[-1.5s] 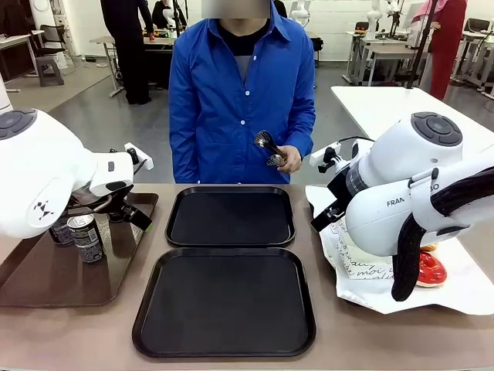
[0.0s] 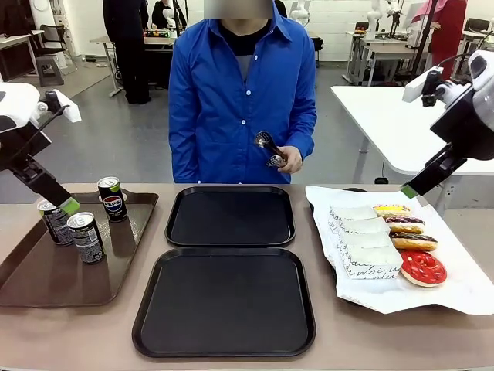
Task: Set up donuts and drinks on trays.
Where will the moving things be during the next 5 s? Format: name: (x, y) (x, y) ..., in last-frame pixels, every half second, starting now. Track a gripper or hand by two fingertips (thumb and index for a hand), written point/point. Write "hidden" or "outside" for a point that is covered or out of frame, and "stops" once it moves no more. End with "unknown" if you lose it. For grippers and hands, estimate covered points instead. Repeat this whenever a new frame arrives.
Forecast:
yellow iced donut: (391, 211) (391, 211) (391, 211) (391, 211) (391, 211) (391, 211) (391, 210) (389, 207) (387, 202) (382, 183) (376, 164)
metal tongs: (274, 151) (274, 152) (273, 152) (273, 153) (279, 156) (335, 160) (385, 164) (408, 170) (422, 174) (397, 169) (373, 165)
hand on the left: outside outside outside outside outside outside outside outside (208, 174)/(206, 183) (258, 185)/(260, 196) (307, 196)/(313, 209)
hand on the right: (278, 148)/(278, 170) (278, 148)/(278, 170) (277, 148)/(278, 171) (277, 149)/(278, 171) (283, 151)/(284, 173) (336, 153)/(347, 171) (382, 156)/(398, 170) (405, 163)/(419, 175) (418, 167)/(430, 178) (391, 163)/(399, 176) (364, 159)/(368, 174)
robot's left gripper: (72, 210)/(50, 189) (72, 205)/(51, 198) outside outside outside outside outside outside outside outside (48, 188)/(11, 192)
robot's right gripper: (438, 167)/(410, 193) (445, 205)/(424, 206) outside outside outside stops

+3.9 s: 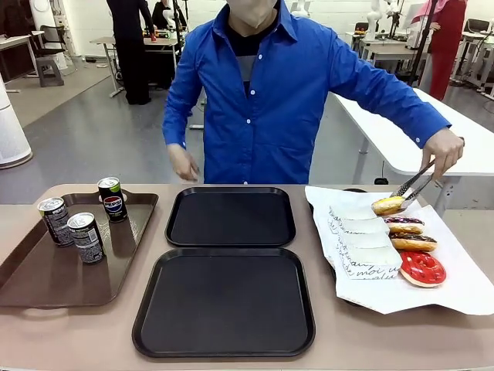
yellow iced donut: (388, 206) (383, 187) (378, 168) (353, 149) (305, 137) (274, 148) (243, 159) (239, 182) (263, 210) (267, 217) (267, 217)
white paper box with script: (354, 217) (351, 217) (349, 216) (309, 203) (232, 178) (229, 178) (227, 178) (238, 193) (262, 220) (267, 226) (267, 226)
metal tongs: (427, 175) (402, 170) (378, 166) (348, 158) (316, 146) (305, 143) (294, 139) (294, 142) (303, 150) (299, 149) (288, 150)
hand on the left: (198, 172)/(195, 180) (248, 183)/(249, 193) (297, 194)/(303, 206) (291, 187)/(296, 202) (220, 161)/(218, 178) (216, 161)/(214, 176) (212, 162)/(211, 175) (222, 178)/(223, 190) (242, 203)/(243, 216) (214, 195)/(210, 206) (171, 180)/(167, 188)
hand on the right: (423, 168)/(436, 179) (396, 164)/(405, 176) (369, 160)/(374, 174) (343, 154)/(343, 170) (321, 146)/(317, 164) (308, 148)/(303, 163) (294, 149)/(289, 161) (290, 149)/(284, 163) (297, 147)/(290, 165) (292, 147)/(285, 165) (282, 147)/(274, 167)
robot's left gripper: outside outside (40, 177)/(6, 185) (75, 199)/(35, 200) (90, 205)/(51, 207) (87, 202)/(47, 204) (74, 218)/(30, 212) (86, 221)/(42, 215) (95, 228)/(52, 225) (106, 227)/(65, 225) (108, 224)/(69, 223)

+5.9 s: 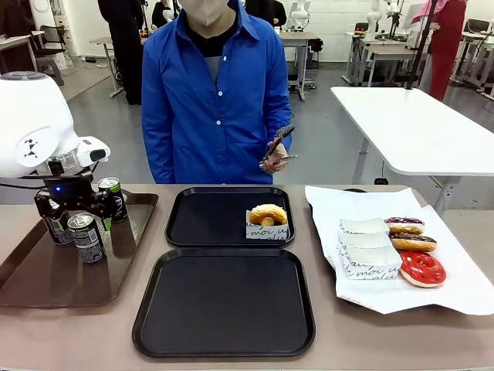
dark iced donut with sprinkles: (404, 226) (404, 226) (404, 226) (404, 226) (399, 221) (399, 211) (396, 182) (379, 159) (377, 148) (379, 144) (368, 145)
white paper box with script: (364, 231) (364, 231) (364, 231) (364, 231) (362, 230) (361, 230) (361, 230) (361, 230) (361, 230) (359, 230) (292, 186)
black Pepsi can: (86, 238) (86, 238) (84, 239) (82, 239) (76, 218) (63, 202) (62, 202) (72, 205) (134, 207) (189, 216) (188, 220)
metal tongs: (278, 149) (319, 151) (398, 169) (436, 187) (437, 185) (433, 177) (397, 172) (364, 160) (356, 153) (356, 151) (351, 151)
hand on the left: outside outside outside outside outside outside (195, 181)/(186, 187) (227, 165)/(227, 175) (295, 192)/(299, 203) (338, 213)/(340, 228) (272, 176)/(275, 192)
hand on the right: (272, 146)/(265, 165) (311, 146)/(306, 167) (394, 161)/(415, 176) (432, 179)/(446, 196) (434, 178)/(446, 193) (428, 170)/(440, 185) (392, 163)/(405, 170) (350, 156)/(357, 166) (341, 151)/(347, 162) (341, 149)/(347, 160) (337, 151)/(342, 163)
robot's left gripper: (106, 229)/(67, 229) (103, 230)/(65, 230) (94, 235)/(73, 235) (89, 236)/(76, 236) (95, 215)/(68, 215) (76, 191)/(46, 192) (78, 196)/(49, 197) (80, 197)/(51, 197) (160, 205)/(136, 199) (204, 215)/(183, 210) (201, 218)/(180, 213)

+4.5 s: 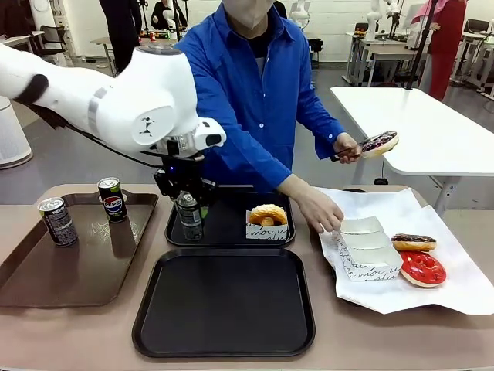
dark iced donut with sprinkles: (379, 144) (368, 145) (310, 133) (266, 138) (222, 143) (229, 153) (258, 183) (265, 194) stops
white paper box with script: (359, 230) (292, 186) (215, 170) (219, 165) (222, 159) (228, 165) (256, 193) (264, 203) stops
black Pepsi can: (189, 216) (188, 220) (86, 218) (74, 219) (62, 220) (66, 221) (102, 212) (148, 205) (163, 203) (171, 203) (178, 203)
metal tongs: (356, 151) (351, 151) (314, 145) (288, 142) (262, 139) (272, 135) (307, 129) (313, 128) (309, 128) (305, 127) (300, 126)
hand on the left: (338, 213)/(340, 228) (272, 176)/(275, 192) (210, 150)/(204, 166) (209, 146)/(207, 160) (208, 143)/(210, 154) (213, 151)/(216, 162) (239, 180)/(247, 192) (242, 183)/(242, 195) outside outside outside
hand on the right: (341, 149)/(347, 160) (337, 151)/(342, 163) (315, 144)/(309, 157) (290, 138)/(284, 150) (266, 132)/(259, 144) (279, 130)/(273, 141) (308, 129)/(308, 144) (312, 130)/(312, 146) (306, 130)/(305, 147) (300, 131)/(297, 147) (294, 132)/(289, 148)
robot's left gripper: (204, 215)/(183, 210) (201, 218)/(180, 213) (109, 216)/(85, 206) (76, 219)/(50, 206) (78, 217)/(53, 205) (79, 219)/(54, 207) (114, 212)/(91, 203) (165, 200)/(143, 194) (175, 203)/(153, 198) (182, 201)/(161, 197) (192, 200)/(172, 197)

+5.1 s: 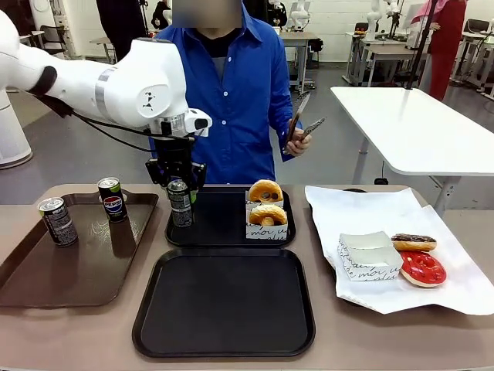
chocolate iced donut: (413, 243) (413, 243) (413, 243) (412, 243) (409, 238) (402, 224) (389, 198) (372, 172) (368, 167) (366, 162) (367, 156)
white paper box with script: (366, 246) (366, 246) (366, 246) (366, 246) (366, 246) (366, 246) (366, 246) (366, 246) (366, 246) (361, 241) (352, 234)
black Pepsi can: (180, 203) (183, 211) (184, 216) stops
metal tongs: (299, 126) (354, 155) (400, 179) (432, 196) (445, 198) (434, 184) (408, 174) (369, 167) (357, 166) (352, 164) (351, 160)
hand on the left: outside outside outside outside outside outside outside outside (228, 148)/(229, 159) (253, 163)/(253, 178) (294, 189)/(293, 209)
hand on the right: (293, 132)/(288, 148) (349, 152)/(360, 165) (396, 171)/(414, 185) (427, 189)/(442, 207) (440, 193)/(452, 212) (428, 179)/(439, 193) (403, 168)/(416, 179) (365, 163)/(377, 171) (344, 164)/(352, 174) (335, 162)/(341, 173) (333, 160)/(339, 171)
robot's left gripper: (193, 202)/(174, 199) (197, 210)/(178, 206) (200, 212)/(177, 207) (198, 188)/(166, 183) (177, 202)/(143, 196) (172, 204)/(137, 198) (174, 204)/(139, 198) (173, 202)/(138, 197) (115, 150)/(77, 149) (54, 151)/(11, 151) (54, 162)/(13, 163)

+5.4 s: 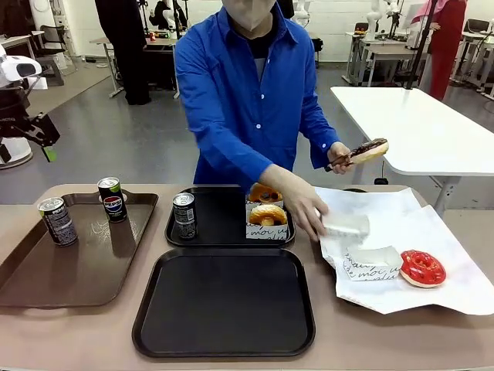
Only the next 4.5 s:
chocolate iced donut: (368, 151) (331, 134) (256, 124) (228, 141) (226, 150) (220, 143) (222, 159) (251, 236) (276, 311) (273, 311)
white paper box with script: (345, 228) (254, 170) (226, 158) (223, 163) (225, 163) (221, 154) (225, 175) (253, 253) (275, 320) (273, 319)
black Pepsi can: (58, 222) (58, 222) (58, 222) (58, 222) (58, 222) (58, 222) (58, 222) (56, 222) (44, 219) (21, 206)
metal tongs: (350, 157) (323, 144) (281, 136) (265, 138) (261, 139) (281, 130) (314, 136) (329, 145) (330, 149) (323, 148)
hand on the left: (327, 210)/(324, 233) (239, 155)/(238, 173) (214, 143)/(211, 156) (210, 145)/(209, 159) (212, 146)/(211, 159) (205, 137)/(207, 151) (204, 151)/(209, 173) (227, 225)/(232, 253) (248, 283)/(251, 307) (240, 223)/(241, 240)
hand on the right: (332, 158)/(338, 169) (319, 148)/(315, 160) (287, 136)/(280, 145) (268, 132)/(262, 144) (262, 130)/(258, 144) (285, 135)/(279, 148) (312, 142)/(305, 158) (321, 147)/(314, 164) (321, 149)/(315, 167) (316, 148)/(310, 166)
robot's left gripper: (51, 160)/(9, 162) (46, 170)/(5, 170) (47, 195)/(7, 197) (63, 201)/(25, 202) (68, 206)/(31, 206) (72, 214)/(36, 214) (70, 218)/(44, 218) (61, 220)/(52, 221) (58, 214)/(34, 214) (28, 201)/(2, 199)

